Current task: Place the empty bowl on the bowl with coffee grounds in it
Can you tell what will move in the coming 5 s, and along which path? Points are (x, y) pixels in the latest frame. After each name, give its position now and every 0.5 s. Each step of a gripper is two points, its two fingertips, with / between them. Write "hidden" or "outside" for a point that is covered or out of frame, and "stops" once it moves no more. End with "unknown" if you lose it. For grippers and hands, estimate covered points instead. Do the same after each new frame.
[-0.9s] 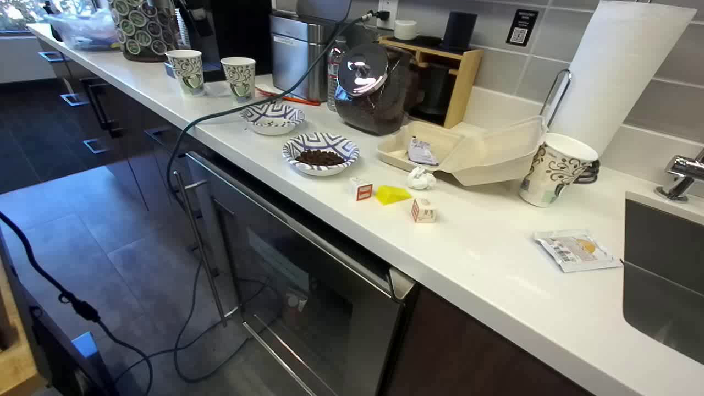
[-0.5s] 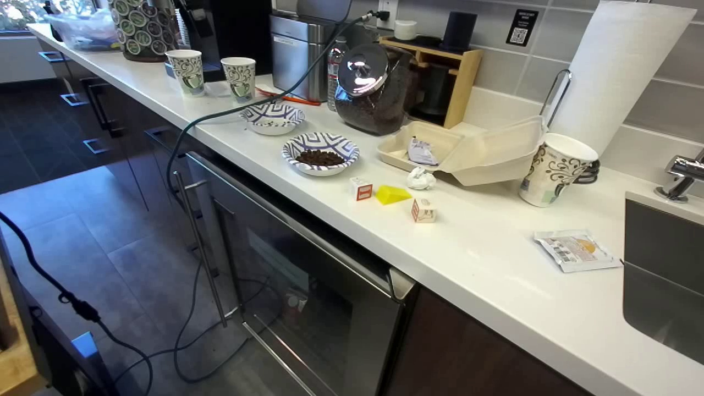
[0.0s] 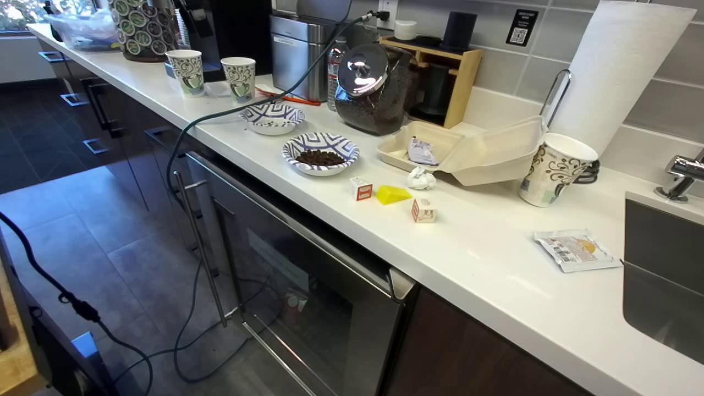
empty patterned paper bowl: (273, 118) (273, 118) (273, 118) (273, 118) (273, 118) (272, 113) (269, 90) (280, 71) (297, 99) (314, 126) (327, 146)
robot gripper: outside (206, 73)/(235, 58) (229, 99)/(253, 82) (255, 127)/(272, 107) (261, 135)/(269, 119) (266, 125)/(268, 120) (269, 93)/(271, 87) (275, 73)/(277, 67) (286, 101)/(289, 95) (297, 130)/(301, 123) (305, 151)/(309, 144)

